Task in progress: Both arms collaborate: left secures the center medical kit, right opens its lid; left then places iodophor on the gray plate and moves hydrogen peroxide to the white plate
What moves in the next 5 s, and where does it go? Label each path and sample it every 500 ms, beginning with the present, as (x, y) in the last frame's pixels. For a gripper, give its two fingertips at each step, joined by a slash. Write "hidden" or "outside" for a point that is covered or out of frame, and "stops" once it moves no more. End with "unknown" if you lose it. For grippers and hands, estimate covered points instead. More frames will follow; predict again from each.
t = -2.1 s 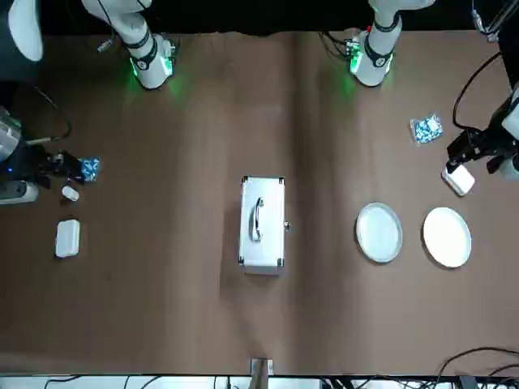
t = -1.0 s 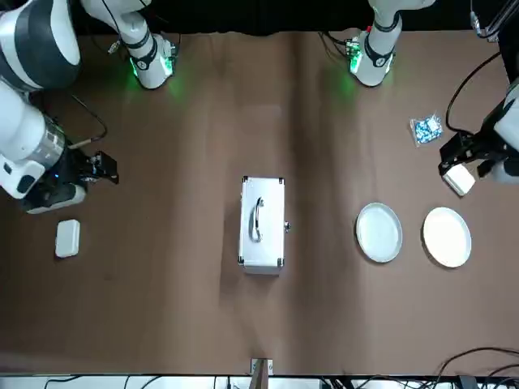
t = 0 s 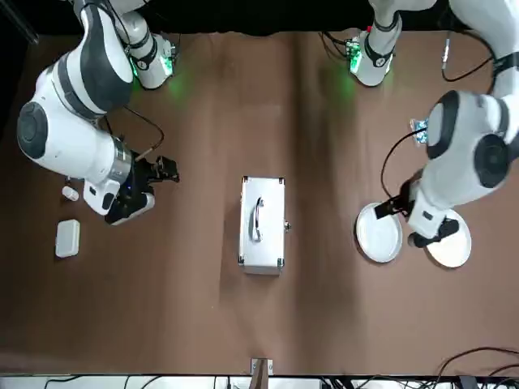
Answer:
left gripper: (178, 181)/(175, 164) (202, 184)/(199, 167) (225, 187)/(223, 171) (246, 191)/(244, 175) (255, 196)/(253, 180) (262, 201)/(260, 186) (261, 204)/(260, 188) (261, 204)/(259, 189) (261, 204)/(260, 189) (263, 204)/(262, 189) (267, 206)/(267, 190)
right gripper: (377, 217)/(376, 207) (355, 230)/(353, 220) (333, 243)/(329, 232) (313, 253)/(309, 242) (303, 250)/(299, 238) (295, 247)/(292, 235) (293, 245)/(289, 233) stops

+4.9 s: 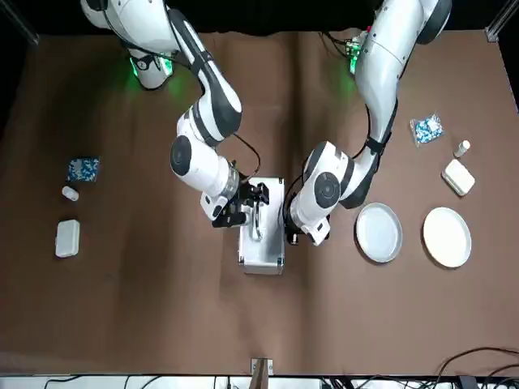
left gripper: (268, 205)/(267, 190) (266, 208)/(265, 194) (263, 208)/(263, 199) (262, 208)/(262, 201) (261, 209)/(261, 202) (257, 208)/(257, 201) (251, 206)/(251, 200) (244, 205)/(244, 199) (235, 204)/(235, 199) (228, 205)/(228, 199) (223, 206)/(223, 200)

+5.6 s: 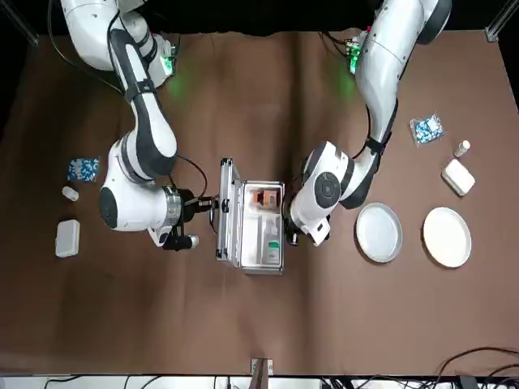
left gripper: (217, 207)/(217, 201) (213, 211)/(213, 206) (210, 216)/(210, 210) (204, 221)/(204, 215) (167, 224)/(167, 219) (131, 228)/(131, 222) (95, 215)/(95, 209) (73, 194)/(73, 189) (67, 174)/(67, 169) stops
right gripper: (291, 243)/(287, 230) (297, 246)/(293, 233) (303, 248)/(299, 236) (308, 250)/(304, 239) (305, 249)/(301, 237) (301, 248)/(298, 236) (285, 235)/(283, 222) (271, 224)/(270, 209) (267, 222)/(266, 206) (260, 221)/(261, 202) (257, 220)/(259, 199)

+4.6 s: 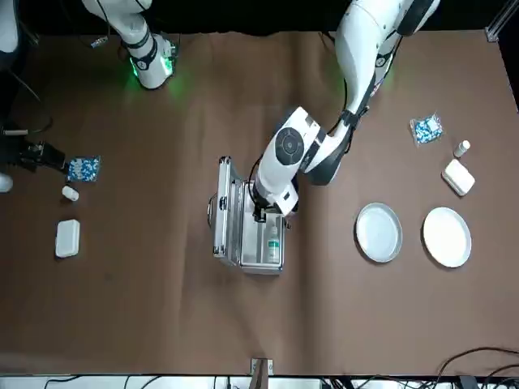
right gripper: (259, 220)/(259, 201) (257, 220)/(259, 198) (256, 218)/(259, 196) (257, 215)/(260, 194) (258, 213)/(261, 193) (259, 211)/(262, 192) (261, 209)/(263, 191) stops

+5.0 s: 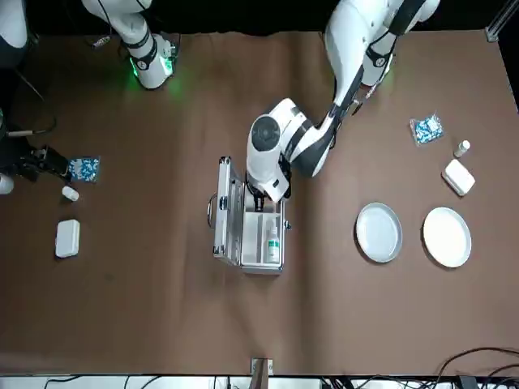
brown iodophor bottle with orange cap: hidden hidden (303, 223) (337, 239) (378, 241) (399, 240) (402, 236) (400, 233) (398, 230) (396, 228) (391, 229)
right gripper: (261, 207)/(263, 190) (273, 214)/(272, 197) (303, 233)/(301, 215) (336, 248)/(337, 230) (376, 249)/(376, 232) (398, 248)/(397, 230) (401, 243)/(400, 225) (398, 239)/(399, 221) (396, 235)/(397, 219) (393, 232)/(396, 217) (389, 232)/(391, 217)

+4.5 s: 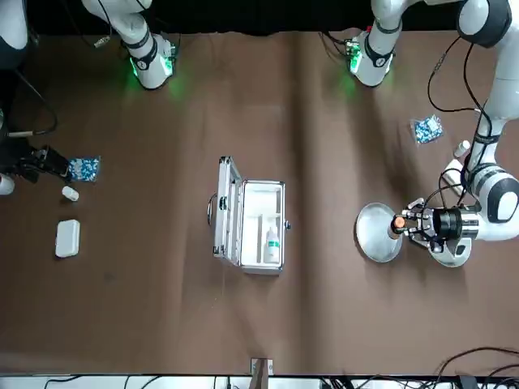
brown iodophor bottle with orange cap: (396, 228) (390, 229) (385, 229) stops
right gripper: (393, 232)/(396, 216) (388, 232)/(391, 217) (384, 232)/(387, 217) (382, 234)/(385, 217) (381, 237)/(384, 217) (380, 241)/(383, 216) (378, 245)/(382, 214) (355, 243)/(357, 216) (317, 236)/(317, 220) (294, 235)/(285, 215) (288, 237)/(273, 207)

